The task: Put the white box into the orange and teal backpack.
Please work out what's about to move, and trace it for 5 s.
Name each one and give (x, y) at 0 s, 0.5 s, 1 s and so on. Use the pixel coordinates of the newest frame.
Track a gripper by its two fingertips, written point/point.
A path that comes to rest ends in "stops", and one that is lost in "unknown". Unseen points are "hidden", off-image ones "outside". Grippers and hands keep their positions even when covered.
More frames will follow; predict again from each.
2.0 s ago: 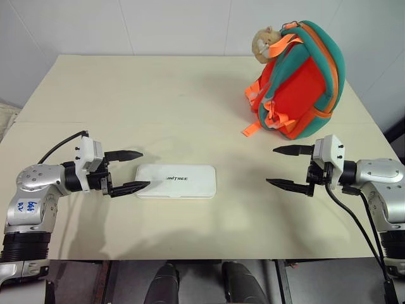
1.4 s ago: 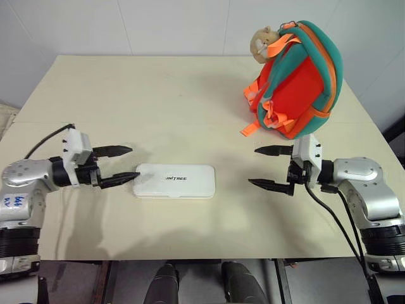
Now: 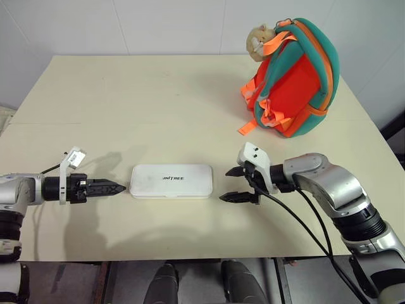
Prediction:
white box: (172, 181) (172, 181) (178, 180) (182, 179) (183, 179) (185, 179) (182, 179) (184, 178) (184, 180) (163, 157) (168, 157)
left gripper: (121, 186)/(127, 188) (130, 184)/(135, 182) (140, 184)/(149, 180) (147, 186)/(158, 179) (148, 186)/(159, 178) (152, 185)/(163, 177) (159, 184)/(169, 177) (161, 182)/(171, 175) (159, 184)/(167, 180) (141, 165)/(147, 161) (146, 167)/(152, 162)
right gripper: (225, 175)/(219, 198) (223, 175)/(216, 198) (220, 175)/(214, 198) (219, 175)/(213, 199) (223, 174)/(218, 198) (225, 182)/(219, 204) (222, 181)/(216, 205) (225, 187)/(219, 212) (225, 186)/(218, 211) (273, 128)/(251, 144) (275, 93)/(252, 97)

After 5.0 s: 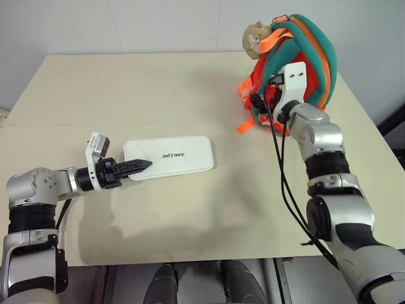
white box: (169, 158) (167, 158) (166, 161) (166, 165) (171, 163) (171, 163) (168, 162) (169, 162) (172, 162) (174, 161) (179, 162)
orange and teal backpack: (292, 76) (284, 75) (281, 74) (288, 75) (294, 78) (294, 78) (294, 75) (287, 75) (281, 75) (304, 91) (321, 107)
plush hamster zipper charm: (257, 40) (250, 39) (245, 39) (254, 40) (259, 43) (259, 42) (257, 42) (251, 43) (245, 44) (269, 54) (282, 68)
left gripper: (147, 167)/(153, 163) (146, 168)/(152, 164) (146, 171)/(151, 166) (145, 175)/(151, 171) (150, 174)/(156, 170) (150, 173)/(155, 168) (146, 173)/(152, 168) (148, 173)/(153, 168) (150, 172)/(156, 168) (153, 172)/(159, 167) (157, 172)/(163, 167)
right gripper: (274, 91)/(251, 94) (267, 80)/(246, 83) (262, 74)/(240, 74) (289, 92)/(263, 95) (336, 90)/(300, 97) (341, 96)/(308, 103) (340, 90)/(312, 97) (321, 82)/(297, 92) (308, 90)/(299, 94) (329, 113)/(322, 116) (350, 126)/(337, 133)

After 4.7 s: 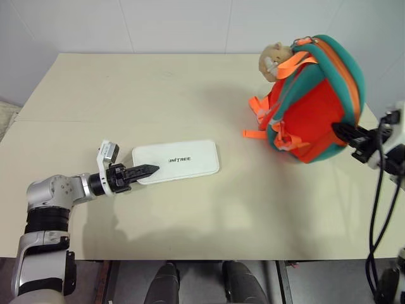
white box: (176, 161) (180, 162) (185, 163) (188, 162) (186, 161) (180, 162) (178, 161) (148, 157) (132, 150) (134, 132) (135, 116)
orange and teal backpack: (313, 100) (325, 110) (337, 120) (336, 120) (336, 120) (337, 118) (334, 115) (285, 129) (257, 141) (260, 148) (260, 147)
plush hamster zipper charm: (275, 62) (286, 71) (297, 80) (296, 81) (296, 80) (298, 78) (296, 70) (247, 104) (221, 132) (231, 148) (236, 153)
left gripper: (154, 172)/(160, 167) (159, 172)/(164, 168) (163, 172)/(168, 168) (166, 171)/(171, 167) (163, 171)/(169, 166) (158, 171)/(164, 167) (157, 170)/(163, 166) (129, 169)/(134, 164) (115, 164)/(119, 159) (112, 151)/(118, 145) (105, 139)/(112, 134)
right gripper: (339, 122)/(332, 125) (356, 128)/(340, 136) (373, 134)/(349, 148) (371, 135)/(346, 152) (328, 129)/(301, 142) (312, 117)/(286, 121) (293, 111)/(280, 110) (270, 139)/(260, 139) (260, 165)/(253, 166) (267, 177)/(260, 180) (267, 175)/(260, 177)

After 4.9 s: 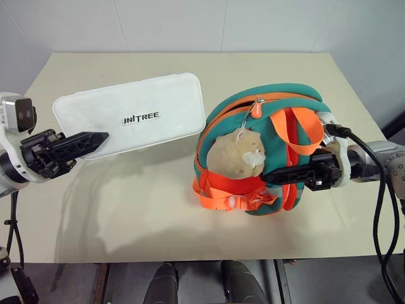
white box: (132, 117) (144, 115) (156, 114) (177, 117) (208, 128) (239, 138) hidden hidden hidden hidden hidden
orange and teal backpack: (260, 147) (260, 146) (260, 145) (261, 144) (263, 144) (265, 143) (269, 144) (263, 146) stops
plush hamster zipper charm: (236, 154) (235, 152) (234, 149) (237, 149) (238, 147) (239, 146) (243, 144) (245, 153) (240, 151) (239, 151) (231, 138)
left gripper: (103, 141)/(109, 134) (115, 133)/(122, 132) (126, 126)/(134, 131) (148, 124)/(154, 131) (184, 127)/(188, 137) (221, 130)/(221, 144) (246, 132)/(242, 150) (237, 127)/(232, 165) (213, 111)/(199, 151) (232, 125)/(225, 168) (233, 118)/(238, 150)
right gripper: (267, 175)/(261, 177) (265, 175)/(259, 177) (263, 174)/(256, 176) (261, 174)/(255, 175) (259, 172)/(253, 173) (257, 171)/(251, 172) (256, 172)/(250, 174) (257, 175)/(251, 177) (257, 175)/(251, 178) (255, 175)/(249, 177) (252, 173)/(245, 175)

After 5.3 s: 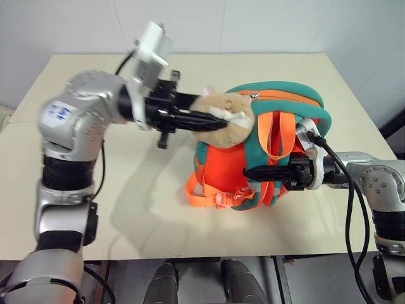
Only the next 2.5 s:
plush hamster zipper charm: (222, 119) (206, 143) (190, 167) (182, 184) (183, 164) (181, 171)
left gripper: (223, 105)/(228, 123) (208, 131)/(212, 147) (193, 157)/(196, 170) (184, 175)/(187, 186) (179, 153)/(181, 179) (163, 151)/(165, 181)
right gripper: (249, 172)/(243, 173) (248, 171)/(242, 173) (247, 171)/(241, 172) (246, 164)/(238, 166) (264, 156)/(247, 175) (306, 168)/(292, 195)

